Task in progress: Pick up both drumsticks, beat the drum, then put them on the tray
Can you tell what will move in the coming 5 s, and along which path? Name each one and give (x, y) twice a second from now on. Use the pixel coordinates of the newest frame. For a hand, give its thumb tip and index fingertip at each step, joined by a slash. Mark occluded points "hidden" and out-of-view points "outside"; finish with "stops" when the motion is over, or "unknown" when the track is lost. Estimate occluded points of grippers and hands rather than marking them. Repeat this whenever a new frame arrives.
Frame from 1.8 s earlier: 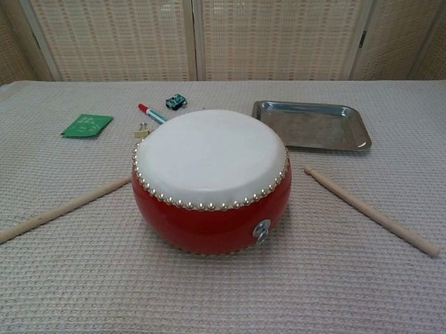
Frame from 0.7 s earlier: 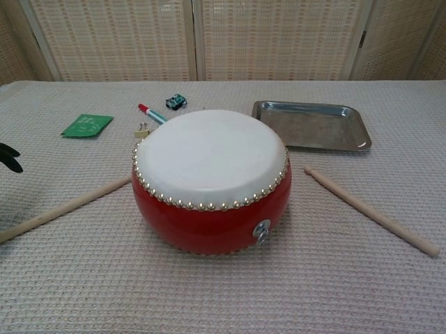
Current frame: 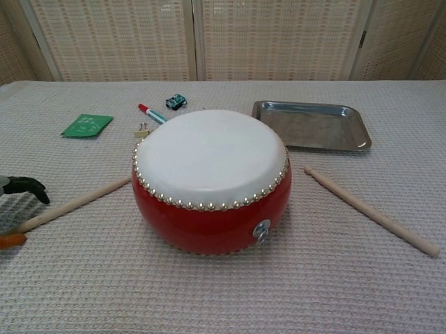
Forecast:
wooden drumstick: (66, 208) (58, 215) (26, 221) (12, 226) (12, 227) (14, 221) (10, 199) (1, 167) (0, 180) (3, 181) (1, 197)
left robot hand: (25, 239)/(47, 202) (11, 234)/(16, 218) outside (0, 240)/(6, 204) (10, 237)/(20, 211) (19, 227)/(28, 210) (16, 203)/(23, 192) (0, 154)/(18, 154) (0, 148)/(19, 134) (5, 154)/(24, 143) (1, 157)/(14, 158)

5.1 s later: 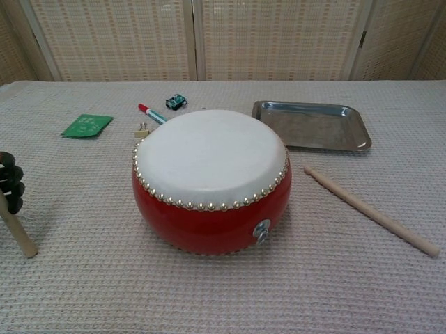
wooden drumstick: (0, 202) (0, 217) (0, 228) (0, 247) hidden hidden hidden (0, 92) (0, 98) (0, 105) (0, 106)
wooden drumstick: (371, 212) (371, 212) (371, 212) (371, 212) (371, 212) (371, 212) (371, 212) (371, 212) (360, 208) (355, 206) (357, 197)
left robot hand: (0, 157)/(11, 161) (8, 165)/(9, 171) (26, 187)/(10, 177) (27, 209)/(9, 198) (35, 229)/(15, 219) (32, 223)/(17, 223) outside outside outside outside outside
right robot hand: outside outside outside outside outside outside outside outside (392, 234)/(371, 168) (391, 231)/(369, 173) (381, 192)/(361, 158)

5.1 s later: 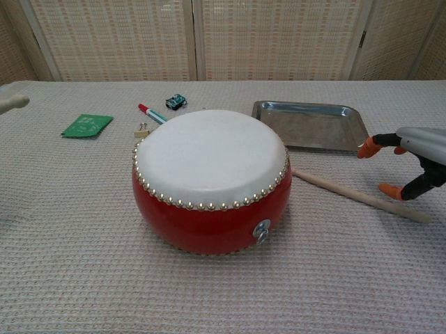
wooden drumstick: (0, 106) (0, 113) (0, 113) (0, 106) (0, 101) (0, 105) (0, 109) (0, 113) (0, 118) (0, 127) (0, 130)
wooden drumstick: (358, 196) (358, 196) (351, 192) (356, 176) (380, 134) (399, 122) (414, 150) (412, 151) (413, 156) (403, 149) (379, 142)
right robot hand: (380, 186)/(360, 156) (333, 195)/(323, 177) (324, 194)/(318, 179) (334, 178)/(326, 163) (375, 128)/(363, 110) (406, 107)/(392, 104) (416, 129)/(393, 117) (391, 153)/(374, 143) (368, 168)/(372, 153) (351, 173)/(364, 161) (339, 180)/(352, 167)

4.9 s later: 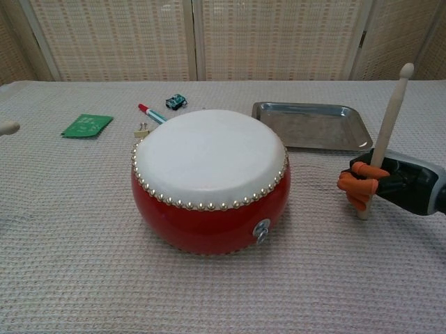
wooden drumstick: (0, 129) (0, 135) (0, 126) (27, 105) (81, 115) (124, 135) (125, 130) (114, 95) (119, 110) (112, 88) (123, 117)
wooden drumstick: (383, 141) (360, 146) (349, 141) (328, 101) (299, 78) (282, 54) (282, 54) (290, 89) (292, 75) (291, 99) (289, 85)
left robot hand: outside outside outside (41, 114)/(28, 110) (80, 123)/(69, 119) (116, 140)/(107, 135) (116, 135)/(107, 131) (106, 104)/(96, 100) (110, 117)/(100, 113) (105, 97)/(94, 93) (114, 122)/(104, 118)
right robot hand: (339, 182)/(353, 167) (336, 171)/(347, 165) (342, 159)/(351, 152) (329, 117)/(334, 109) (303, 93)/(307, 85) (286, 72)/(291, 64) (286, 72)/(291, 64) (297, 103)/(301, 95) (297, 90)/(302, 83) (298, 115)/(303, 107) (295, 98)/(299, 91)

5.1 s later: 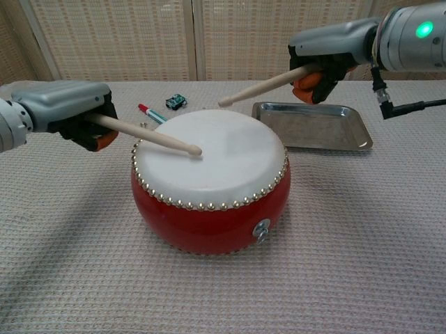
wooden drumstick: (127, 128) (118, 106) (115, 107) (90, 76) (76, 76) (72, 82) (75, 87) (92, 94) (128, 102) (152, 85) (176, 81)
wooden drumstick: (289, 77) (287, 86) (306, 66) (333, 56) (343, 79) (327, 103) (322, 131) stops
left robot hand: (117, 132)/(108, 128) (111, 113)/(101, 109) (107, 114)/(98, 110) (87, 89)/(76, 85) (74, 89)/(62, 85) (71, 95)/(59, 91) (75, 100)/(63, 96) (89, 104)/(78, 100) (116, 107)/(107, 103) (134, 92)/(126, 87) (155, 88)/(147, 83)
right robot hand: (293, 90)/(298, 83) (293, 99)/(298, 92) (309, 82)/(314, 74) (331, 73)/(336, 66) (345, 94)/(349, 87) (335, 119)/(337, 109) (316, 128)/(307, 97) (296, 111)/(282, 71) (277, 85)/(253, 49) (247, 99)/(231, 69) (213, 111)/(204, 85)

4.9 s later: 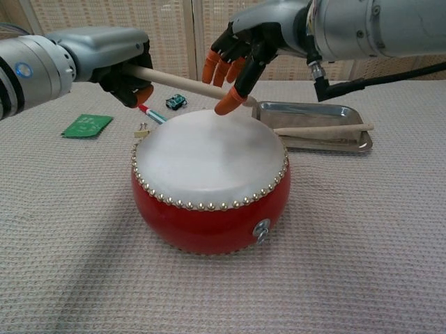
wooden drumstick: (173, 81) (190, 82) (198, 86) (200, 83) (205, 79) (209, 79) (211, 80) (220, 76) (311, 57) (358, 81) (362, 112)
left robot hand: (152, 88)/(144, 83) (165, 88)/(158, 83) (170, 91)/(164, 86) (169, 91)/(164, 86) (169, 98)/(156, 92) (169, 104)/(160, 97) (168, 110)/(188, 52) (153, 102)/(178, 31) (107, 92)/(128, 20) (84, 96)/(104, 25) (75, 98)/(95, 27)
right robot hand: (217, 111)/(206, 82) (197, 111)/(196, 95) (189, 101)/(196, 84) (190, 97)/(199, 79) (198, 92)/(208, 75) (202, 92)/(213, 74) (204, 93)/(215, 76) (217, 89)/(228, 71) (299, 69)/(309, 51) (348, 90)/(355, 75) (358, 120)/(361, 106)

